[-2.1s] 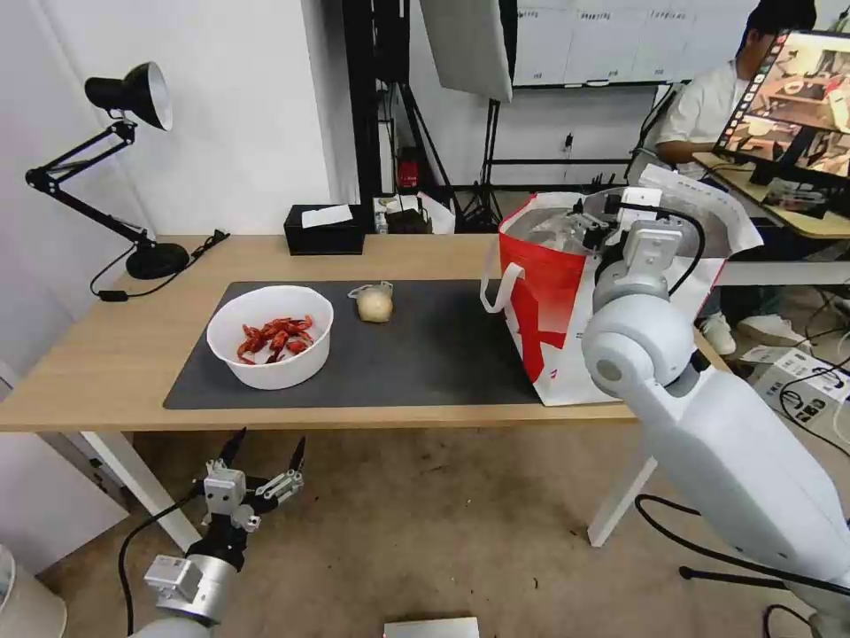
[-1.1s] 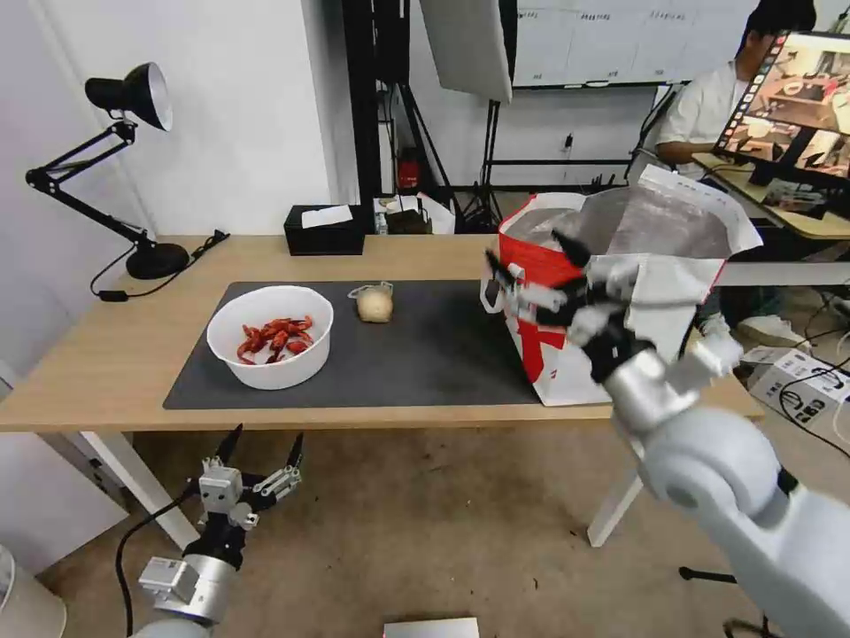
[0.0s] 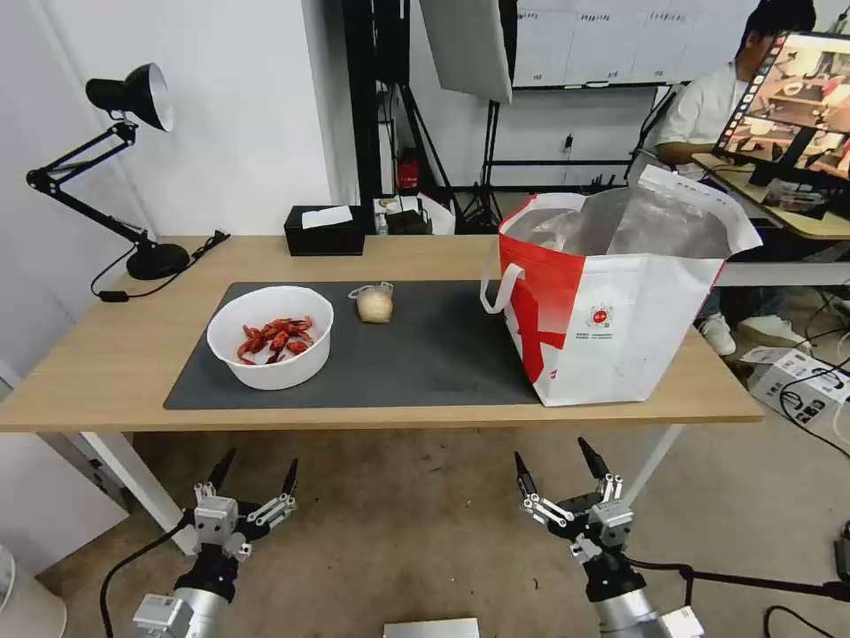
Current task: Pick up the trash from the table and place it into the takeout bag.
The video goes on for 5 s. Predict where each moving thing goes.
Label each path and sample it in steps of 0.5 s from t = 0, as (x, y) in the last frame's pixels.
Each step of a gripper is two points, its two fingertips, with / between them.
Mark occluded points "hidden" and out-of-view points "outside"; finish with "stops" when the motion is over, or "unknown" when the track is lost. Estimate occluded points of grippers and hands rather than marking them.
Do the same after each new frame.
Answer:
small plastic bag of beige food: (373, 303) (373, 303) (373, 303) (373, 303) (373, 303) (373, 301) (374, 297) (374, 292) (405, 258) (499, 186) (603, 186)
robot's left gripper: (231, 453)/(296, 461) (231, 450)/(297, 459) (229, 446)/(294, 454) (226, 445)/(290, 452) (221, 445)/(286, 451) (212, 445)/(277, 450) (210, 446)/(276, 451) (210, 446)/(276, 450) (211, 445)/(277, 449) (225, 445)/(291, 450) (234, 445)/(299, 450)
robot's right gripper: (579, 441)/(518, 456) (569, 445)/(509, 460) (511, 369)/(456, 394) (442, 292)/(391, 310) (405, 254)/(358, 263) (406, 283)/(362, 294) (406, 295)/(363, 306) (392, 301)/(370, 306) (391, 265)/(389, 265) (486, 195)/(484, 195) (623, 190)/(622, 190)

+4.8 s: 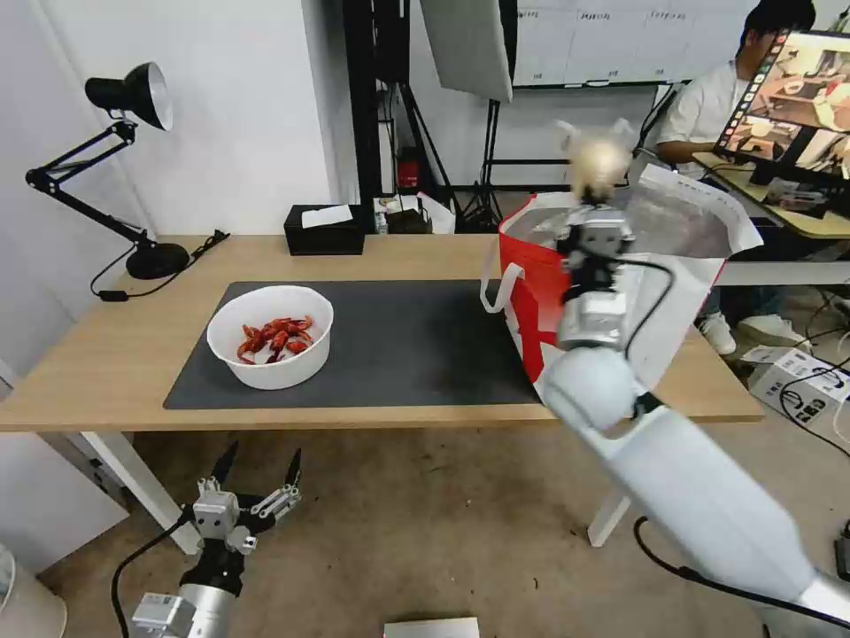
small plastic bag of beige food: (596, 159) (614, 226) hidden hidden hidden hidden hidden hidden hidden hidden hidden
robot's left gripper: (234, 446)/(299, 452) (235, 445)/(300, 451) (236, 440)/(302, 448) (236, 439)/(302, 447) (238, 440)/(305, 447) (240, 443)/(306, 450) (238, 446)/(305, 454) (239, 445)/(306, 453) (230, 406)/(296, 414) (201, 324)/(266, 334) (194, 290)/(251, 294)
robot's right gripper: (588, 173)/(586, 173) (625, 233)/(611, 231) (657, 232)/(602, 222) (625, 198)/(557, 192) (559, 246)/(496, 273) (565, 396)/(506, 416) (561, 421)/(503, 437) stops

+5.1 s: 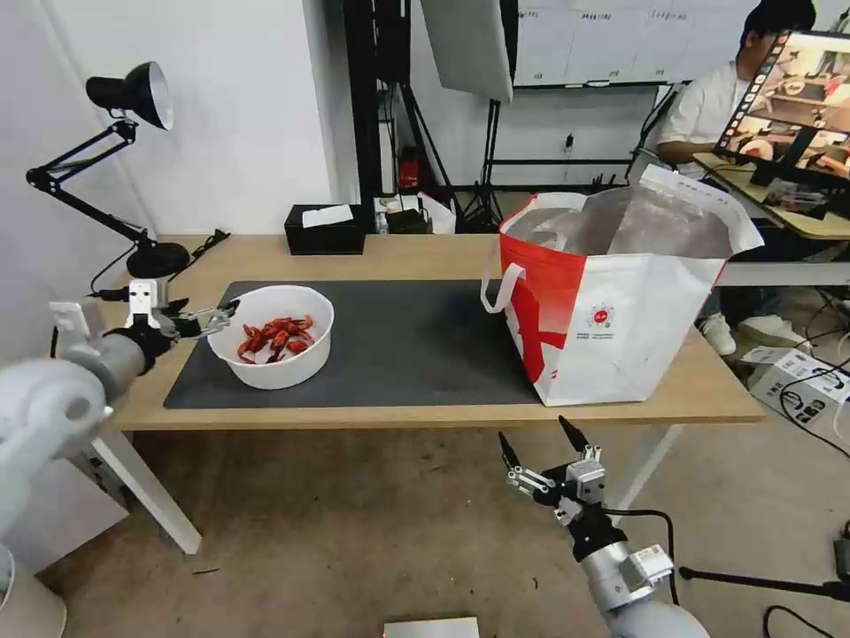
white bowl of crayfish shells: (271, 338) (271, 338) (271, 338) (271, 338) (273, 339) (287, 326) (349, 268) (430, 232) (502, 184) (577, 162) (593, 180)
robot's left gripper: (185, 299)/(239, 299) (177, 342)/(225, 329) (191, 350)/(235, 333) (205, 347)/(240, 332) (221, 339)/(232, 335) (234, 328)/(234, 328) (277, 267)/(277, 267) (373, 213)/(373, 213) (434, 169)/(434, 169) (514, 151)/(515, 150) (522, 167)/(522, 167)

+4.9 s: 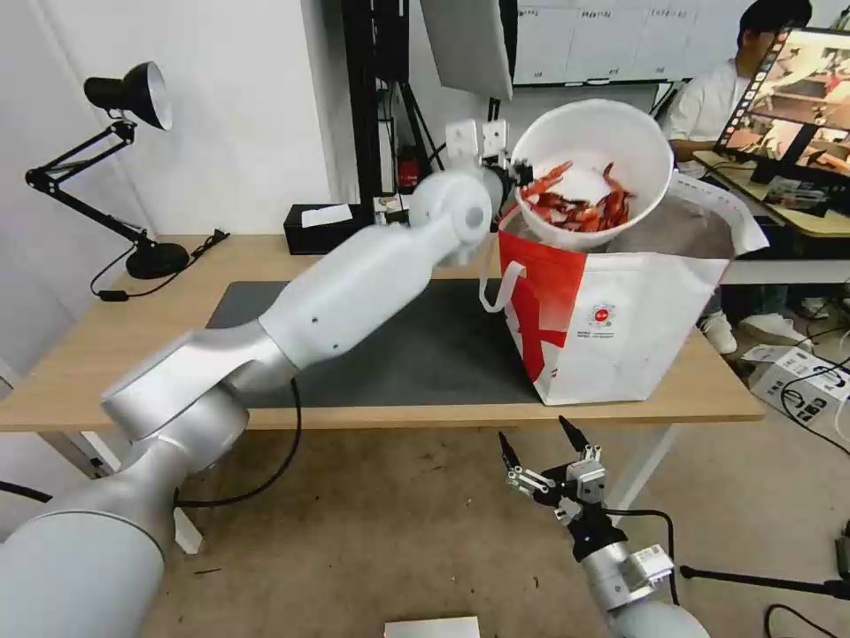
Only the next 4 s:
white bowl of crayfish shells: (591, 174) (603, 202) (588, 234) hidden hidden hidden hidden hidden hidden
robot's left gripper: (523, 164)/(523, 164) (537, 176)/(538, 176) (545, 204)/(549, 205) (534, 227)/(569, 232) (486, 207)/(543, 210) (361, 252)/(411, 257) (264, 273)/(323, 287) (199, 394)/(263, 396) (199, 432)/(262, 431)

